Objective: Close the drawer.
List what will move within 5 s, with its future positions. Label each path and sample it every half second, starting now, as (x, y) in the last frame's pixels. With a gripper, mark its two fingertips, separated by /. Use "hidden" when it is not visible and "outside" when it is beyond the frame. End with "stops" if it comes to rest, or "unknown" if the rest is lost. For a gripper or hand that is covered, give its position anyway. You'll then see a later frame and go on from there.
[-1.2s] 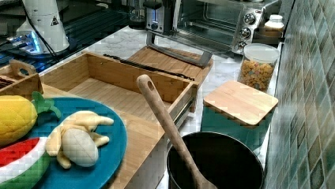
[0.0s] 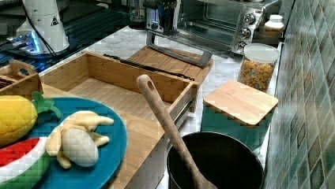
wooden drawer with black handle: (118, 95) (118, 95) (118, 95) (118, 95) (118, 95) (111, 100) (99, 109) (88, 118) (79, 125) (71, 131) (66, 135)
black robot gripper: (171, 9)/(175, 9) (170, 35)/(174, 36) (167, 49)/(172, 50) (164, 60)/(168, 60) (157, 67)/(161, 68) (147, 75)/(152, 76) (136, 83)/(140, 84) (124, 91)/(128, 92) (115, 97)/(120, 98) (106, 103)/(111, 104) (101, 106)/(106, 107)

